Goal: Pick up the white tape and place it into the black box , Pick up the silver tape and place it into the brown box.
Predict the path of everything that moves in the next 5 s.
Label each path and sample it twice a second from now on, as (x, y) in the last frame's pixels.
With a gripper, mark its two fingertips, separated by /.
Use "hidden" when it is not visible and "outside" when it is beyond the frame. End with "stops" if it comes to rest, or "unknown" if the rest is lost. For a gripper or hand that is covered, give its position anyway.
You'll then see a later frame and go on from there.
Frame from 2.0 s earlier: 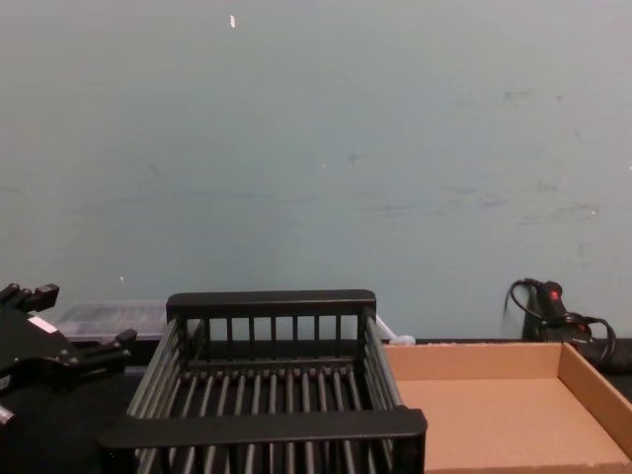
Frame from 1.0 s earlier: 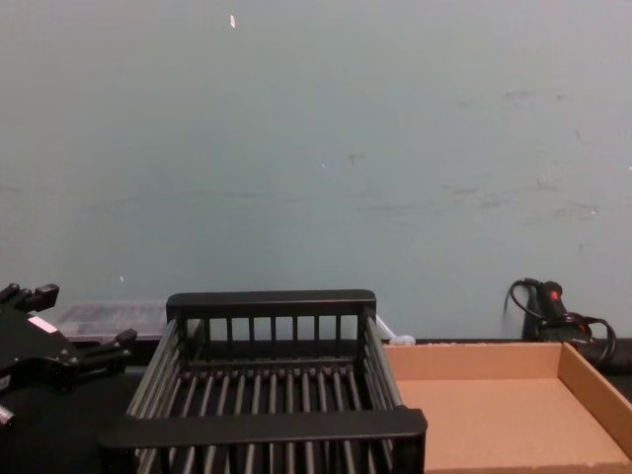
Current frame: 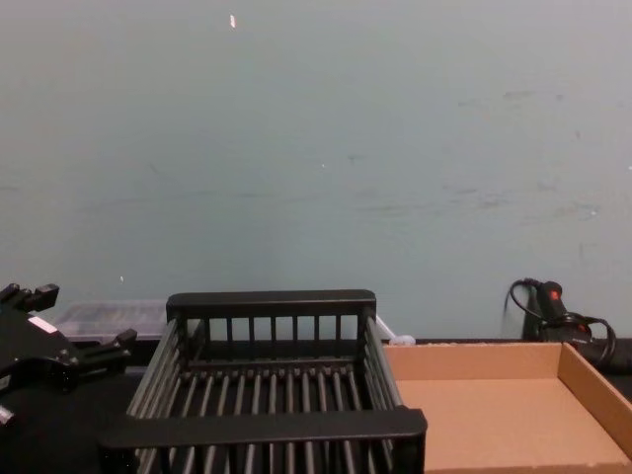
white tape roll: hidden hidden hidden hidden hidden (626, 449) (603, 412) (552, 379) (482, 349) (419, 333) (367, 332)
right gripper: outside outside outside outside outside outside outside outside outside (436, 302)/(443, 292) (385, 302)/(393, 292)

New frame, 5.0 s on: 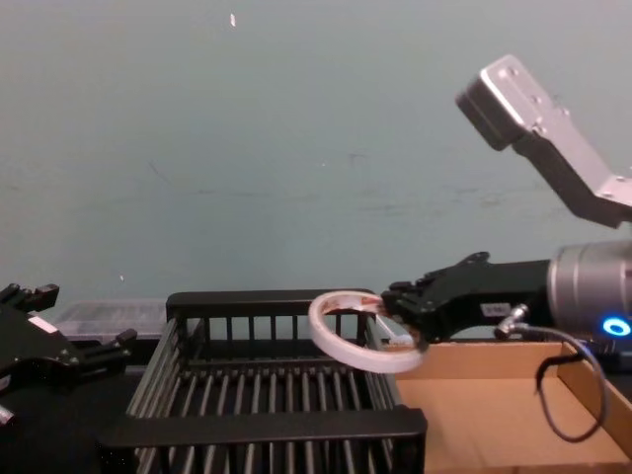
white tape roll: (367, 332) (336, 332) (339, 370) (299, 388) stops
right gripper: (385, 302)/(393, 292) (357, 303)/(363, 293) (352, 307)/(366, 289) (338, 316)/(376, 280) (332, 324)/(385, 275) (335, 322)/(388, 273) (386, 317)/(440, 266) (430, 373)/(479, 331) (472, 445)/(514, 415) outside outside

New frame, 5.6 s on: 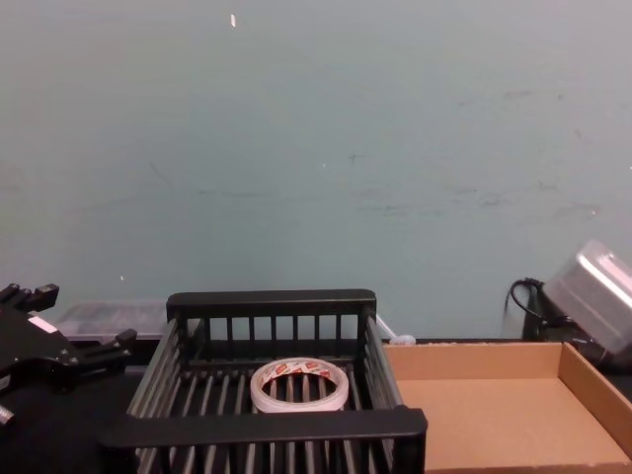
silver tape roll: hidden hidden hidden hidden hidden hidden hidden (507, 406) (514, 371) (516, 370) (521, 389)
right gripper: outside outside outside outside outside outside outside (507, 381)/(521, 370) (516, 349)/(529, 341) (519, 350)/(532, 342) (513, 352)/(539, 338)

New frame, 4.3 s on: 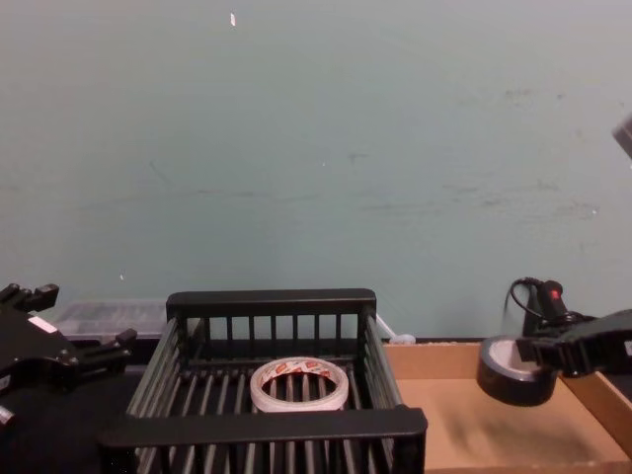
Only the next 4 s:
silver tape roll: (516, 370) (516, 370) (527, 417) (529, 427) stops
right gripper: (519, 350)/(531, 342) (518, 350)/(532, 342) (504, 355)/(548, 333) (510, 342)/(568, 312) (522, 325)/(589, 287) (558, 351)/(613, 307) (592, 379)/(630, 331) stops

